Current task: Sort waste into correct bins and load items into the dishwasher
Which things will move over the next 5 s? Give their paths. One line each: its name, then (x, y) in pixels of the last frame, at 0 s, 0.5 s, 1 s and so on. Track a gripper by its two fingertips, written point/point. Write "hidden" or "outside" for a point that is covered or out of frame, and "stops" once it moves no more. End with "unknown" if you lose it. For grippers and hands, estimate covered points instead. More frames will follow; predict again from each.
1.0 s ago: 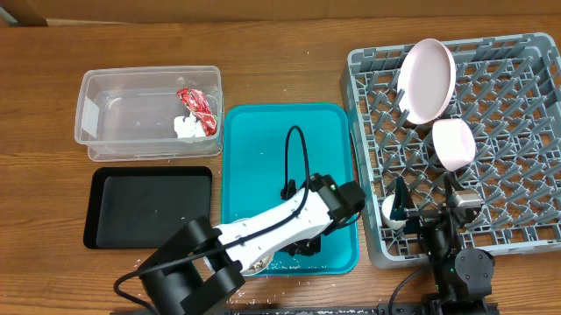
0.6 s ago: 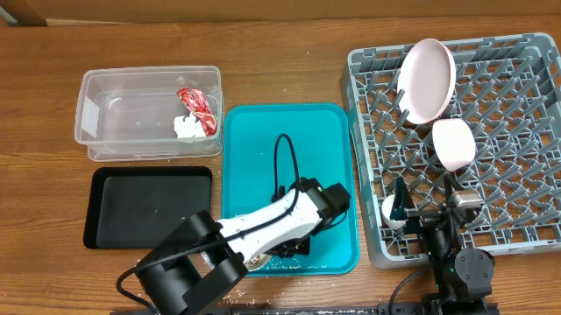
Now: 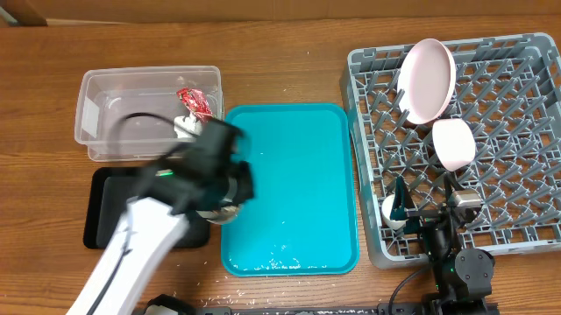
white bowl: (217, 199) (187, 196) (183, 186) (158, 185) (148, 179) (167, 175) (241, 156) (313, 133) (384, 111) (387, 106) (375, 103)
rice and food scraps: (218, 204) (184, 208) (168, 219) (163, 214) (159, 214) stops
robot's left gripper: (242, 187)/(242, 187) (195, 188)/(195, 188) (188, 188)/(188, 188) (164, 190)/(164, 190) (160, 185)/(160, 185) (172, 179)/(172, 179) (271, 141)/(271, 141) (398, 91)/(398, 91) (404, 101)/(405, 101) (388, 105)/(403, 100) (349, 96)/(363, 82)

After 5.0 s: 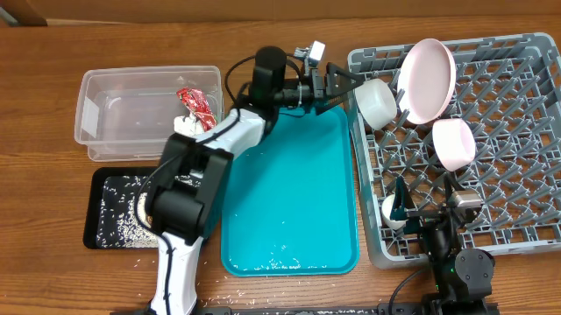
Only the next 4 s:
robot's left gripper: (349, 96)/(363, 82) (270, 135)/(311, 128) (204, 171)/(257, 182) (179, 140)/(227, 142) (162, 181)/(208, 184) stops

